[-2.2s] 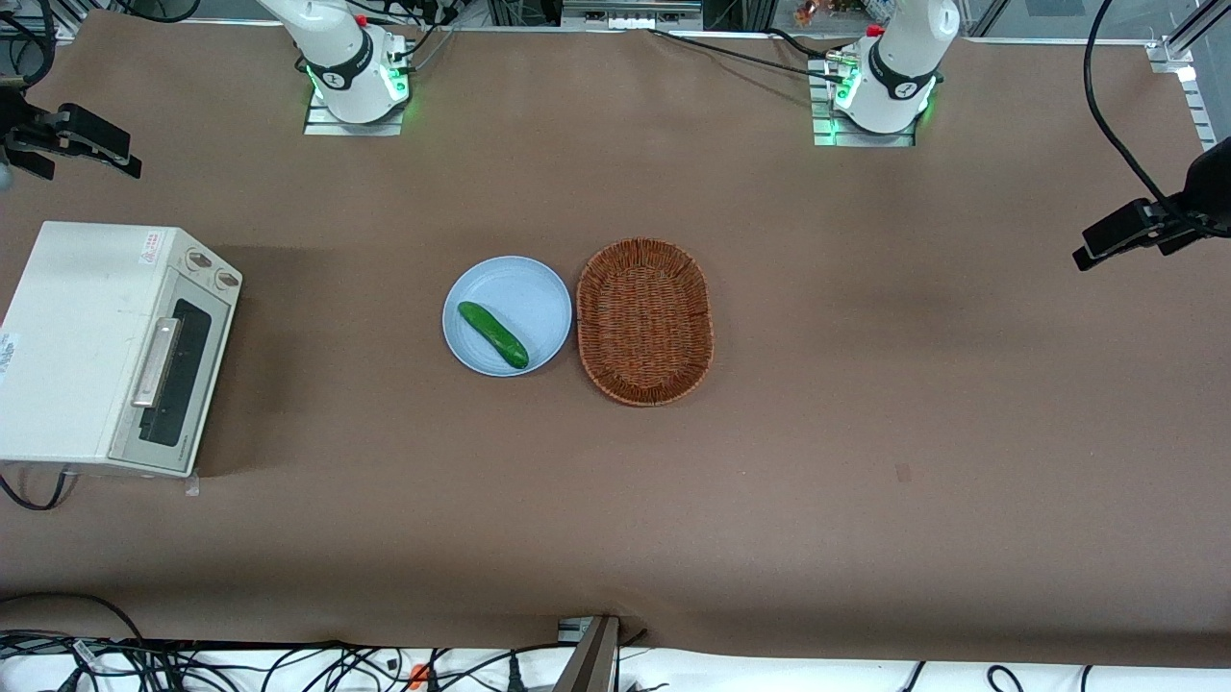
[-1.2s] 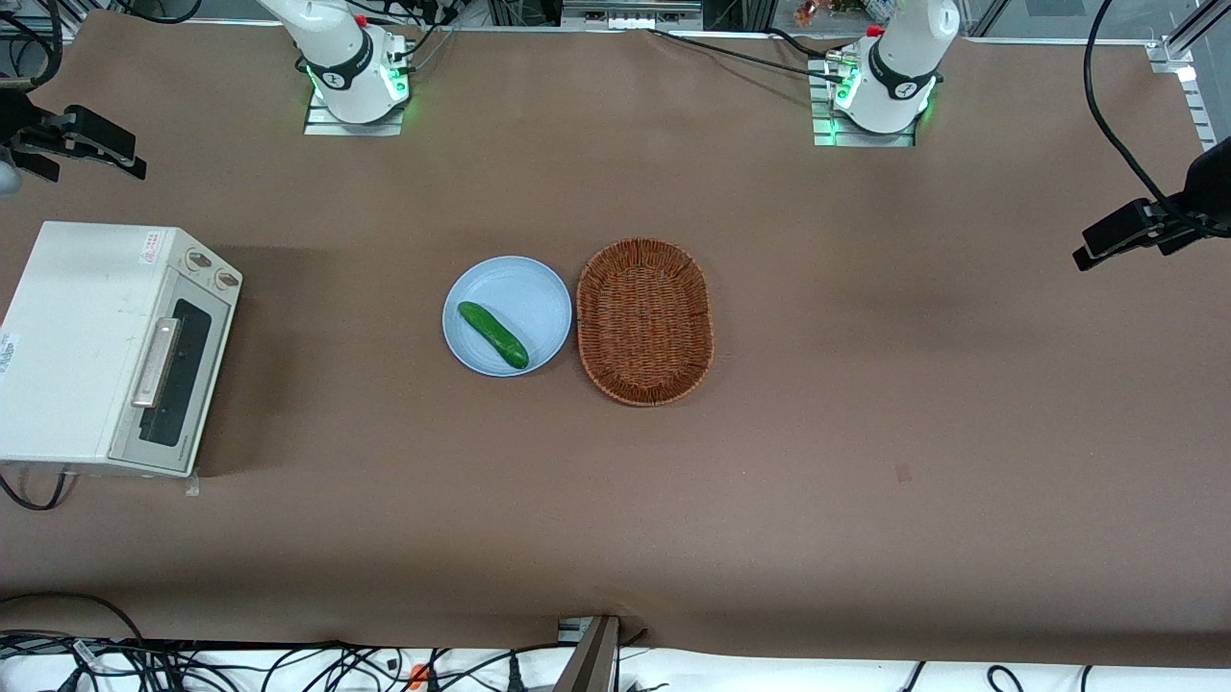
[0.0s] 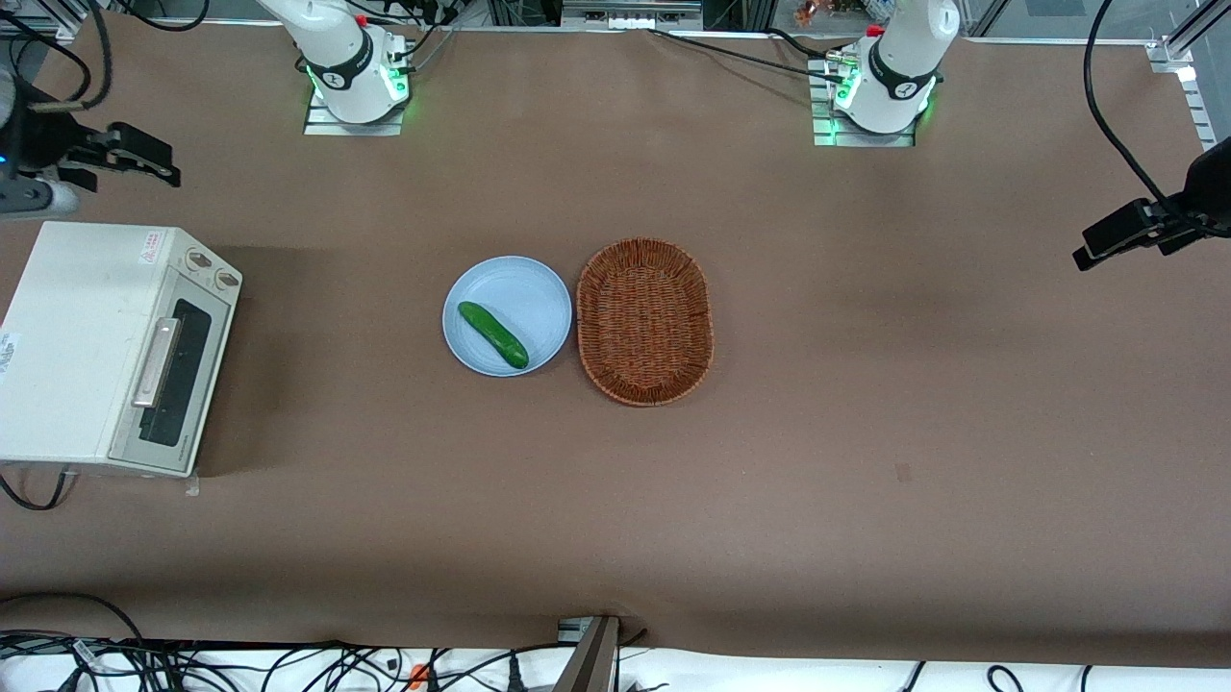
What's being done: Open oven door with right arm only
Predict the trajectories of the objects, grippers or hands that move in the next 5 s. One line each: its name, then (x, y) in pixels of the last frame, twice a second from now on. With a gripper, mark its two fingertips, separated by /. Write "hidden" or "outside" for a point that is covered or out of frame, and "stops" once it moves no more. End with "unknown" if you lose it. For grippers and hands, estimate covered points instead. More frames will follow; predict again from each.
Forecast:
oven door with glass window: (167, 373) (167, 373) (167, 373) (167, 373) (167, 373) (167, 373) (168, 373) (169, 373) (171, 373) (179, 373) (194, 373)
gripper: (99, 185)/(175, 180) (163, 215)/(217, 210) (194, 233)/(210, 232) (183, 274)/(186, 274) (165, 309)/(166, 309) (151, 327)/(151, 327) (150, 333)/(151, 333) (154, 337)/(155, 337) (168, 339)/(169, 339) (178, 340)/(178, 340) (210, 347)/(210, 347)

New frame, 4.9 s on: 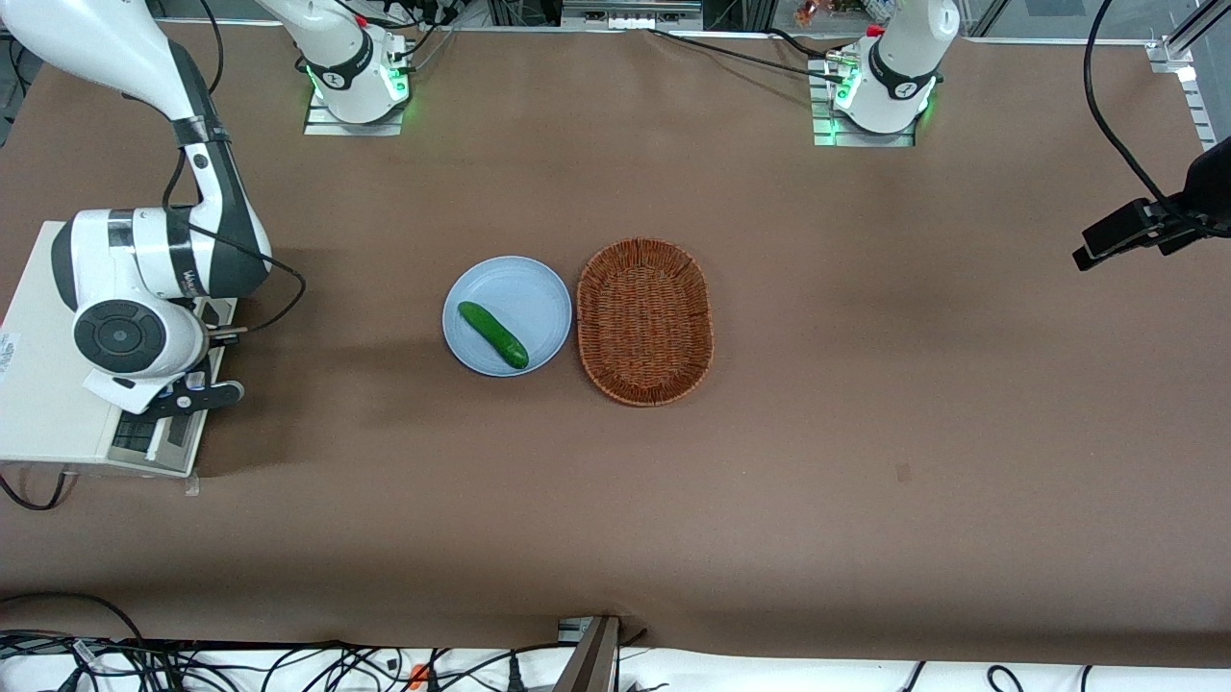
oven door with glass window: (187, 373) (213, 375) (240, 382) (251, 387) stops
gripper: (197, 344)/(197, 344) (259, 360)/(259, 360) (301, 376)/(302, 376) (310, 380)/(311, 380) (311, 379)/(312, 379) (307, 376)/(308, 376) (308, 373)/(309, 373) (323, 368)/(323, 368) (312, 374)/(314, 374) (247, 341)/(291, 341) (185, 282)/(252, 282)

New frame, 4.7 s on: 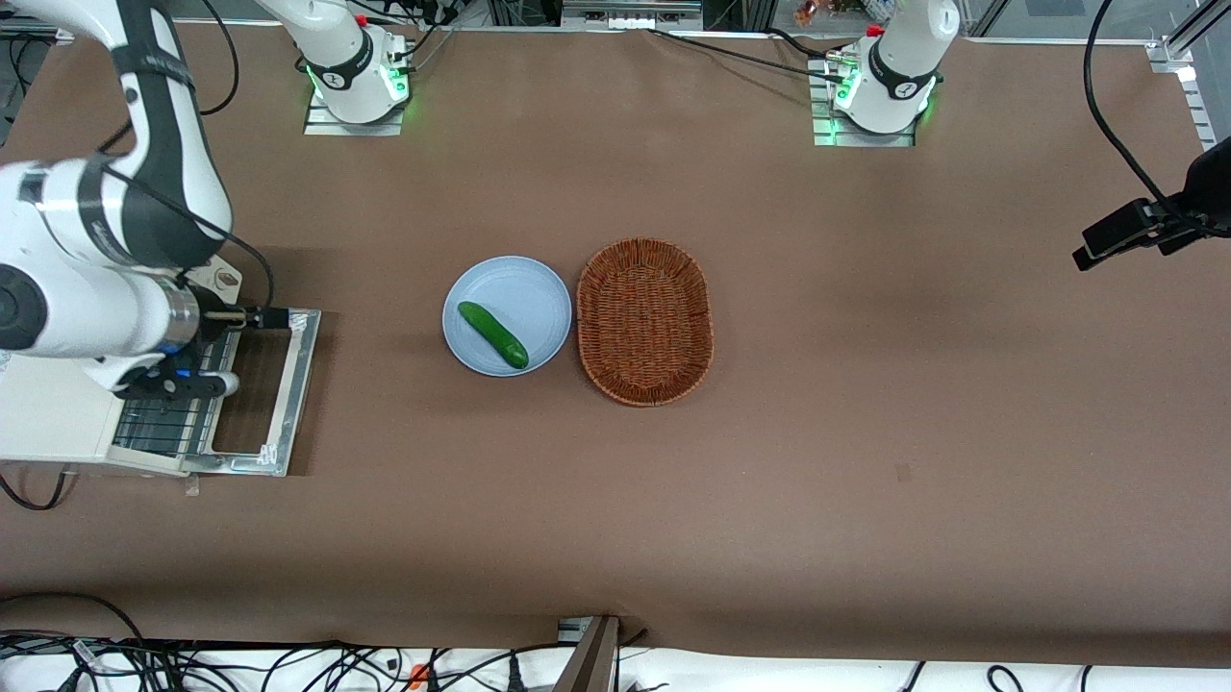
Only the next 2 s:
gripper: (219, 320)/(280, 320) (156, 242)/(228, 241) (91, 171)/(169, 173) (59, 151)/(138, 153) (59, 152)/(138, 154)

